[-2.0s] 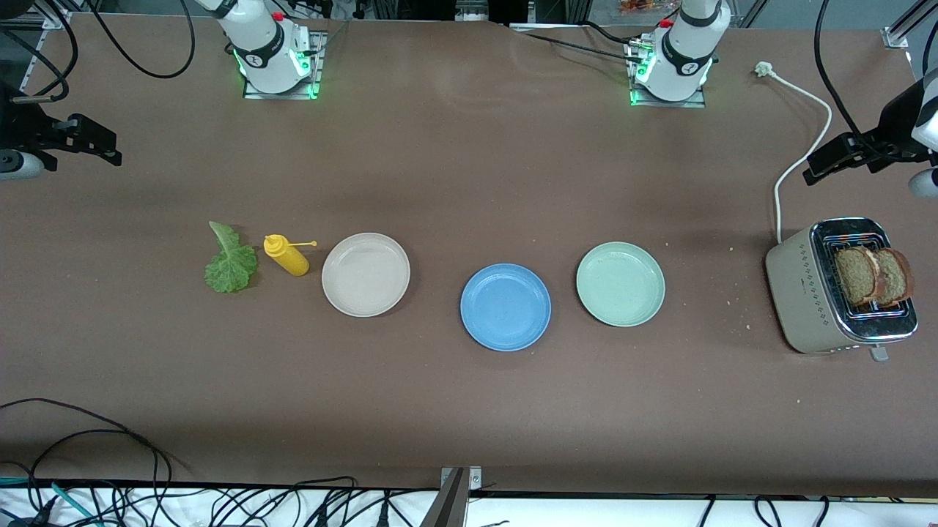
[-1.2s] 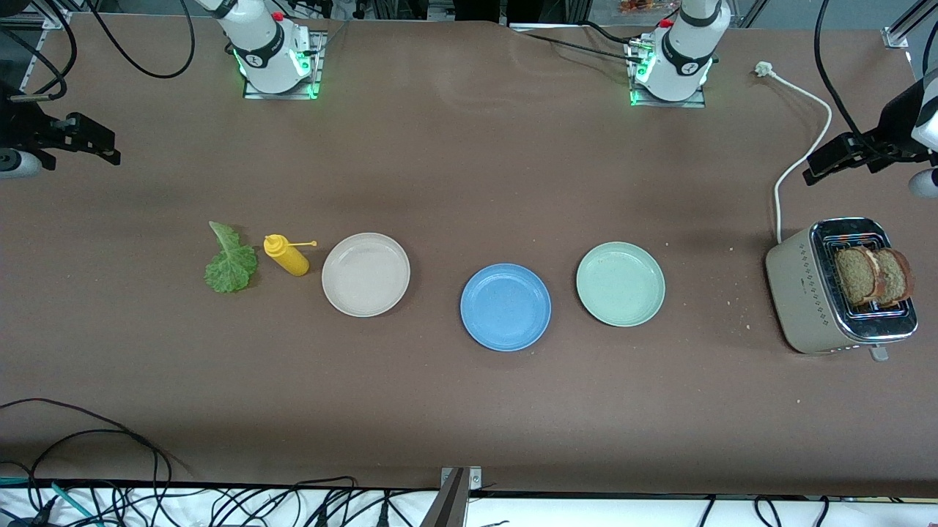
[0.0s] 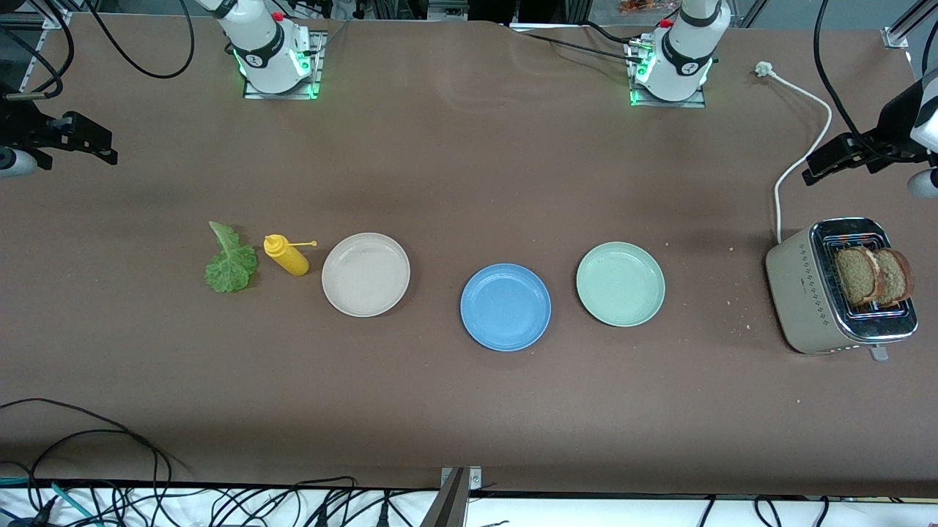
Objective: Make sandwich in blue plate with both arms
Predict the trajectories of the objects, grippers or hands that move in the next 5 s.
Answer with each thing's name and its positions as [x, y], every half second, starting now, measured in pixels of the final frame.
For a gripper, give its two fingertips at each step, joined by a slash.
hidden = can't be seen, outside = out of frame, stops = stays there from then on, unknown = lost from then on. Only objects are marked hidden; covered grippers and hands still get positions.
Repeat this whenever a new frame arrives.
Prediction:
robot's left gripper: [807, 178]/[866, 168] [807, 179]/[866, 168] [808, 179]/[866, 168] [811, 179]/[869, 168] [811, 179]/[869, 168] [812, 178]/[872, 169] [812, 177]/[873, 170] [812, 179]/[872, 172] [811, 208]/[867, 198] [835, 248]/[887, 236] [832, 276]/[880, 266]

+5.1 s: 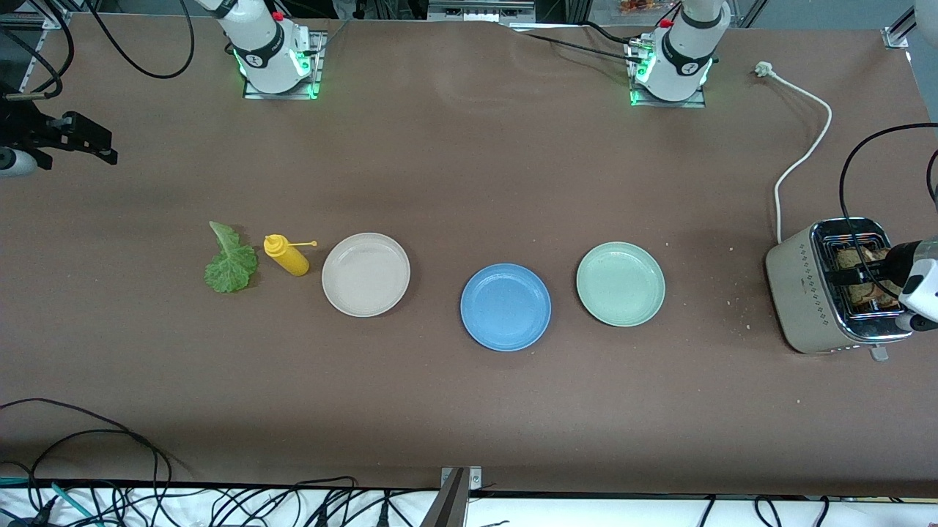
bread slice: [850, 277] [850, 277] [850, 277] [849, 276] [854, 269] [865, 256] [853, 252] [797, 259] [701, 269] [588, 281] [502, 293]
robot's left gripper: [831, 276]/[878, 266] [839, 275]/[886, 267] [843, 273]/[888, 265] [849, 270]/[863, 268] [861, 262]/[868, 261] [896, 233]/[901, 232] [876, 234]/[881, 234] [818, 244]/[824, 244] [684, 250]/[688, 249] [585, 271]/[588, 269] [509, 279]/[512, 277]

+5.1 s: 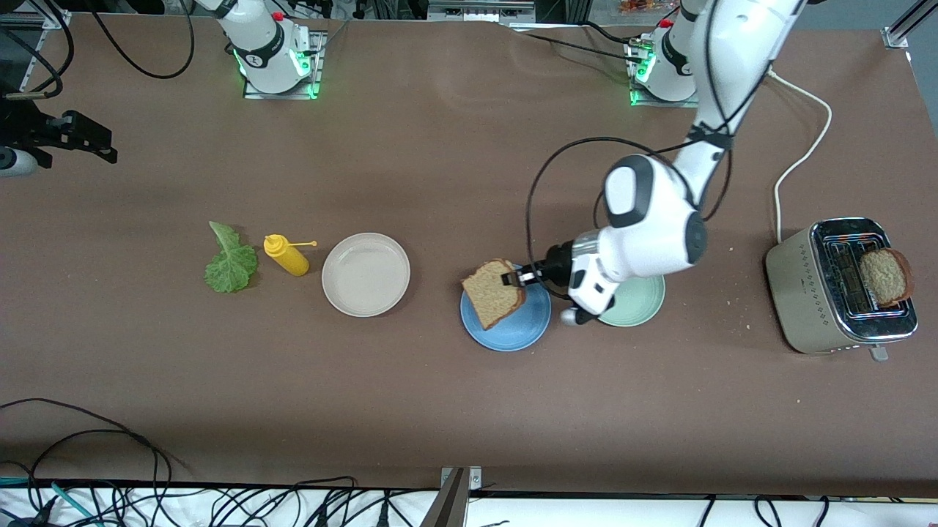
bread slice: [494, 294] [489, 301] [495, 304] [496, 304] [507, 309] stops
robot's left gripper: [501, 279]/[504, 278] [495, 285]/[498, 285] [503, 290]/[506, 290] [505, 289]/[508, 290] [517, 300]/[534, 300] [542, 313]/[569, 311] [622, 302]/[654, 302] [726, 257]/[775, 265] [783, 199]/[841, 202] [795, 185]/[855, 183] [821, 182]/[884, 178]
robot's right gripper: [52, 162]/[112, 158] [52, 162]/[112, 158] [52, 162]/[112, 158] [52, 162]/[112, 158] [52, 162]/[112, 158] [52, 162]/[112, 158] [55, 164]/[115, 159] [74, 175]/[132, 169] [124, 221]/[174, 212] [171, 253]/[213, 244] [204, 248]/[238, 240]

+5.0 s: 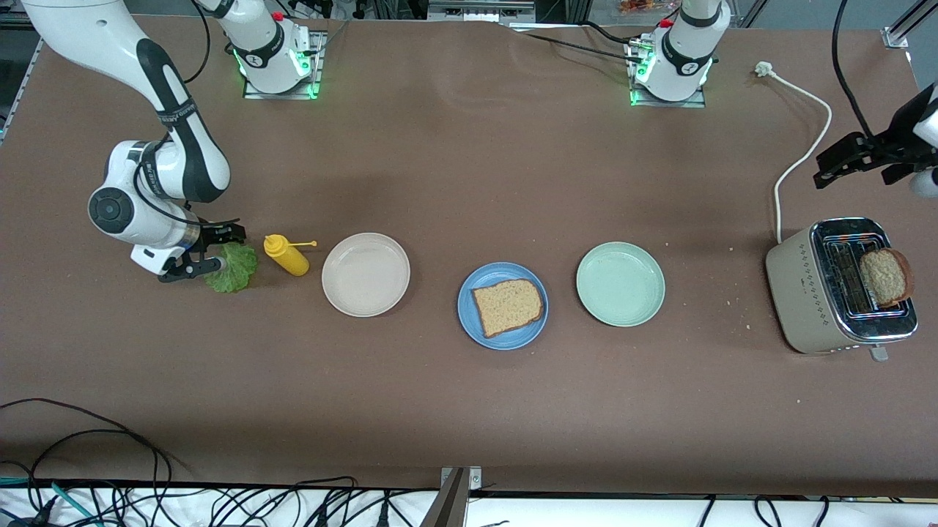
green lettuce leaf: [230, 262] [214, 273] [208, 283] [304, 287] [421, 298] [490, 310] [511, 321] stops
robot's left gripper: [818, 182]/[881, 179] [840, 180]/[905, 175] [842, 181]/[907, 176] [833, 189]/[897, 184] stops
robot's right gripper: [203, 249]/[237, 241] [221, 244]/[226, 242] [195, 255]/[197, 254] [267, 252]/[269, 251] [412, 271]/[414, 269] [485, 292]/[487, 290] [501, 301]/[508, 295] [471, 296]/[503, 271] [372, 285]/[411, 261] [273, 250]/[315, 225] [188, 231]/[221, 197]

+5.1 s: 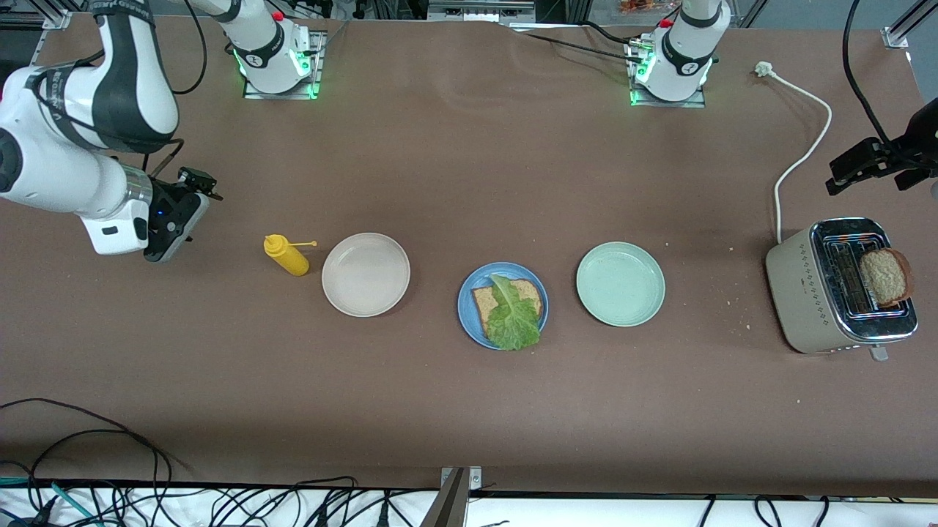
yellow mustard bottle: [287, 255] [287, 255] [287, 255] [287, 255] [287, 255] [283, 261] [285, 270] [298, 274] hidden [369, 271] [372, 274]
robot's right gripper: [187, 236]/[216, 199] [214, 260]/[224, 218] [253, 272]/[256, 233] [277, 277]/[278, 238] [292, 271]/[291, 236] [294, 266]/[294, 251] [293, 274]/[293, 270] [311, 269]/[312, 264] [345, 273]/[346, 268] [396, 279]/[395, 275] [419, 277]/[418, 273]

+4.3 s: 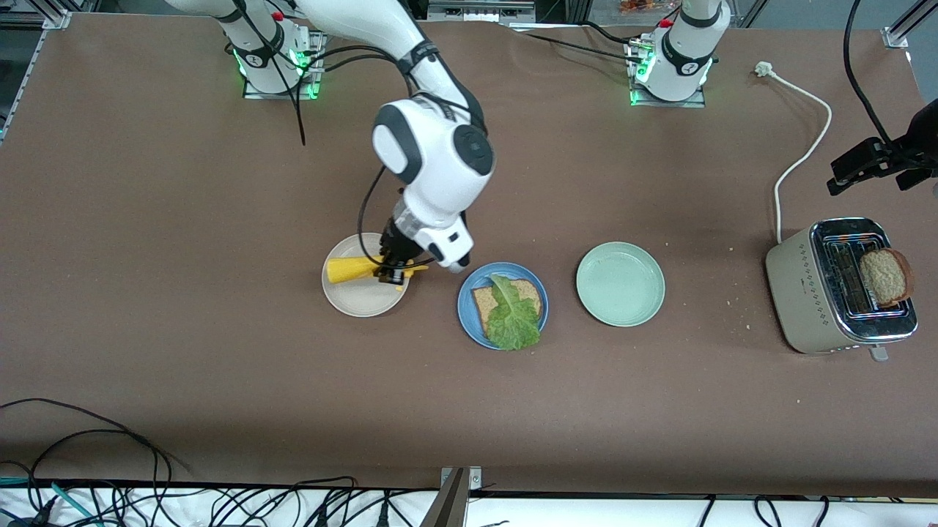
bread slice: [879, 278] [879, 278] [879, 278] [879, 278] [879, 278] [879, 278] [879, 278] [879, 278] [879, 278] [895, 273] [919, 258]
yellow mustard bottle: [368, 269] [371, 272] [374, 276] [371, 280] [327, 294] [293, 272] [283, 257] stops
robot's left gripper: [832, 189]/[896, 184] [833, 189]/[897, 184] [836, 189]/[900, 184] [855, 204]/[915, 195] [869, 238]/[924, 225] [881, 259]/[931, 250] [881, 269]/[929, 261] [875, 275]/[918, 270] [887, 276]/[903, 274] [908, 274]/[915, 274] outside
robot's right gripper: [376, 277]/[376, 273] [418, 275]/[417, 271] [416, 276]/[415, 272] [381, 287]/[382, 283] [325, 296]/[326, 291] [302, 271]/[301, 266] [293, 252]/[291, 248] [292, 248]/[290, 244] [298, 249]/[296, 246] [300, 262]/[288, 238] [274, 276]/[259, 240]

